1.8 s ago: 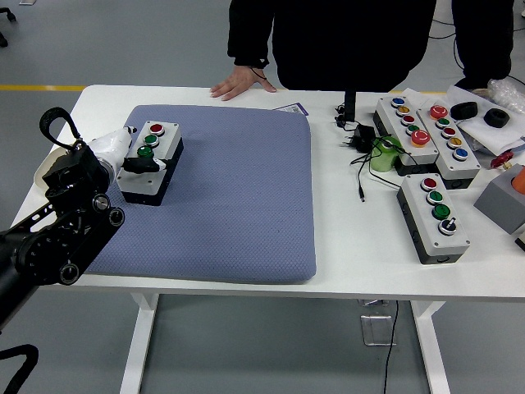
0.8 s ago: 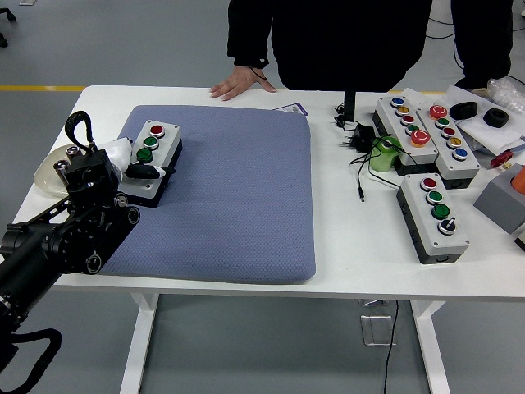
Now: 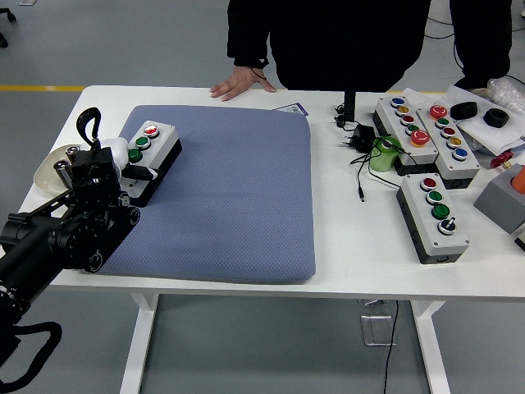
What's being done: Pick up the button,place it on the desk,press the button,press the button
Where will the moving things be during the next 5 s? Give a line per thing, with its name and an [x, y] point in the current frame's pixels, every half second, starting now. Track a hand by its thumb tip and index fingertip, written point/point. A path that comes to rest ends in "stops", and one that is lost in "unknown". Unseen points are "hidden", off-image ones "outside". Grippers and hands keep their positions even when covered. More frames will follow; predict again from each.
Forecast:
grey four-button control box: [144, 163] [153, 159] [195, 168] [232, 188] [227, 204] [221, 216] stops
white robot hand: [162, 173]/[132, 144] [167, 165]/[139, 139] [201, 172]/[183, 145] [230, 197]/[229, 159] [228, 205]/[217, 179] [227, 190]/[216, 177] [227, 167]/[241, 153] [221, 186]/[250, 160] [218, 202]/[248, 178] [222, 211]/[249, 191] [223, 212]/[247, 193]

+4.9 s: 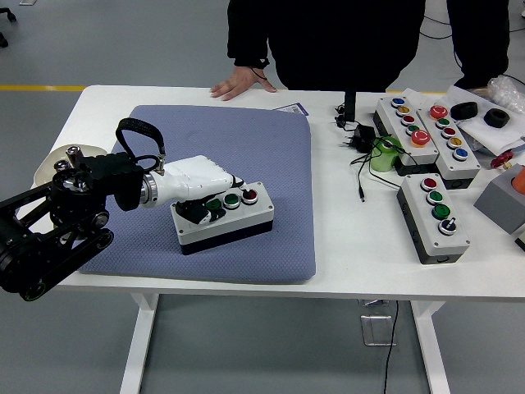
grey four-button control box: [222, 218] [221, 217] [221, 217] [222, 218] [223, 219] [221, 217] [221, 217] [221, 217] [213, 207] [173, 163] [154, 156]
white robot hand: [224, 213]/[248, 193] [221, 211]/[245, 191] [210, 209]/[235, 190] [207, 212]/[230, 197] [209, 206]/[230, 189] [200, 146]/[213, 123] [131, 55]/[120, 37] [39, 35]/[59, 51] [34, 43]/[60, 59] [32, 45]/[58, 61] [35, 48]/[59, 64]
human hand on the left: [273, 90]/[223, 99] [273, 90]/[223, 99] [273, 90]/[223, 99] [273, 90]/[223, 99] [273, 90]/[223, 99] [273, 90]/[223, 99] outside [252, 58]/[242, 60] [186, 68]/[178, 69] [167, 72]/[159, 73] [163, 68]/[157, 70]
human hand on the right: outside outside outside outside outside [466, 92]/[485, 94] [469, 85]/[492, 83] [439, 79]/[471, 77] [232, 167]/[256, 204] [186, 125]/[201, 153] [174, 116]/[178, 143]

